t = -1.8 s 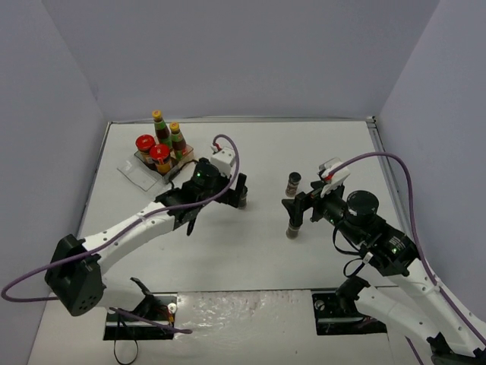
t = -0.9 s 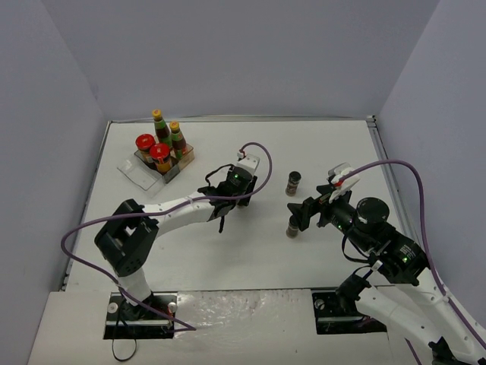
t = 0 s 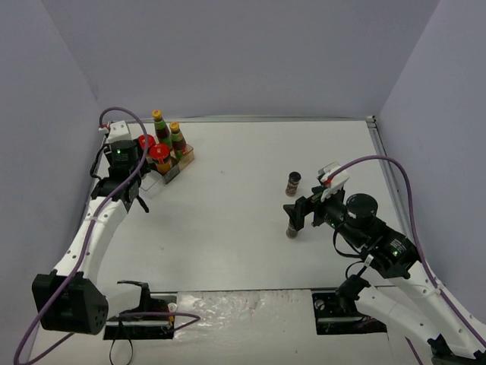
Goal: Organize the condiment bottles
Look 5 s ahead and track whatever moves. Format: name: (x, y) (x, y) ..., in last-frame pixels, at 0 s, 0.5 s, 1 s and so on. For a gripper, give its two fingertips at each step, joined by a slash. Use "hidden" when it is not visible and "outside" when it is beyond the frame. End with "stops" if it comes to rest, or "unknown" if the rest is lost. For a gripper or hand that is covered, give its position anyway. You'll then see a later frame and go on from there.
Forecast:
black-capped spice shaker: (293, 227) (293, 227) (293, 227) (293, 227) (293, 227) (293, 227) (268, 213) (241, 202) (229, 199) stops
robot's left gripper: (132, 164)/(141, 161) (127, 159)/(135, 156) (130, 156)/(138, 153) (126, 160)/(137, 155) (120, 167)/(143, 158) (137, 182)/(164, 177) (138, 210)/(165, 207) (136, 210)/(163, 207) (146, 210)/(173, 209) (185, 191)/(210, 196) (215, 181)/(240, 188)
robot's right gripper: (285, 205)/(310, 190) (282, 207)/(307, 191) (280, 207)/(304, 192) (285, 208)/(312, 200) (290, 209)/(318, 209) (287, 220)/(308, 221) (283, 216)/(292, 216) (233, 198)/(241, 194) (220, 197)/(229, 192) (237, 193)/(262, 180) (297, 199)/(326, 195)

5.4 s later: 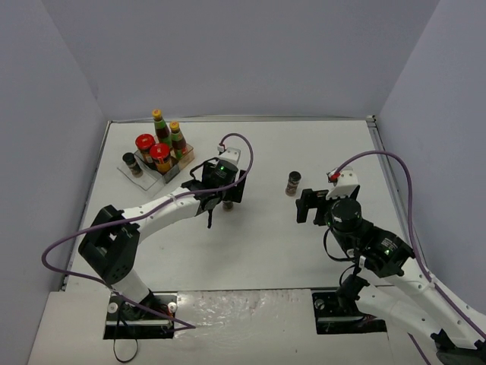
black-capped spice shaker: (228, 199) (225, 199) (201, 191) (171, 182) (141, 172) stops
black-capped reddish spice shaker: (293, 184) (293, 184) (293, 184) (293, 184) (293, 184) (293, 184) (292, 184) (280, 185) (236, 203) (215, 209) (213, 210)
robot's left gripper: (219, 187)/(238, 191) (224, 191)/(232, 193) (169, 163)/(179, 163) (132, 161)/(141, 158) (135, 164)/(143, 161) (129, 168)/(151, 162) (116, 177)/(144, 168) (130, 217)/(157, 211) (132, 216)/(159, 211) (151, 215)/(177, 215) (177, 201)/(203, 204)
robot's right gripper: (297, 201)/(327, 197) (297, 201)/(326, 198) (295, 201)/(324, 197) (293, 200)/(323, 196) (293, 198)/(322, 195) (286, 192)/(314, 190) (286, 184)/(311, 184) (282, 175)/(291, 175) (221, 203)/(228, 197) (203, 215)/(216, 200) (233, 217)/(252, 197)

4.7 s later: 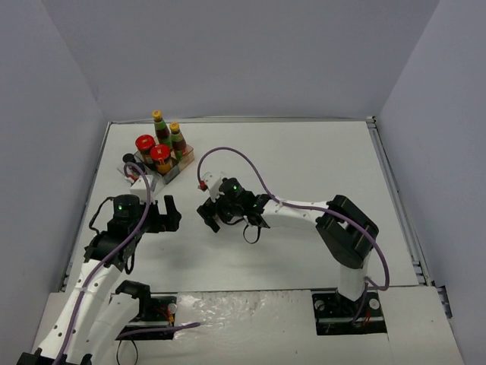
black-capped reddish spice shaker: (213, 210) (213, 210) (213, 210) (213, 209) hidden (147, 173) (147, 171) (148, 173) (149, 174) hidden hidden
robot's left gripper: (155, 215)/(181, 215) (184, 198)/(210, 202) (196, 193)/(221, 198) (207, 202)/(223, 205) (192, 184)/(202, 184) (141, 168)/(150, 166) (141, 164)/(149, 162) (140, 161)/(149, 159) (139, 164)/(148, 162) (143, 173)/(151, 170) (138, 180)/(161, 171)
robot's right gripper: (206, 221)/(221, 202) (243, 216)/(265, 198) (266, 211)/(291, 198) (268, 213)/(293, 200) (269, 212)/(294, 200) (270, 211)/(296, 199) stops

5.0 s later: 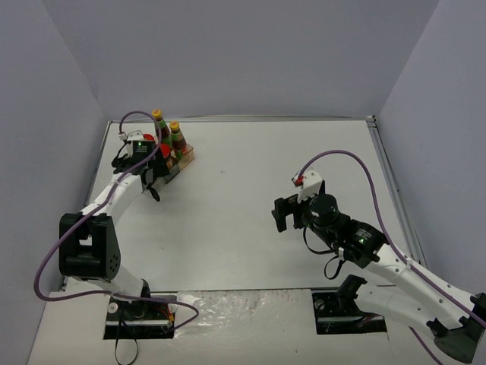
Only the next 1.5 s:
robot's left gripper: (137, 180)/(161, 171) (104, 182)/(136, 173) (98, 222)/(131, 214) (108, 228)/(139, 221)
robot's right gripper: (274, 211)/(299, 199) (301, 193)/(331, 187) (331, 192)/(363, 192) (337, 195)/(369, 197)

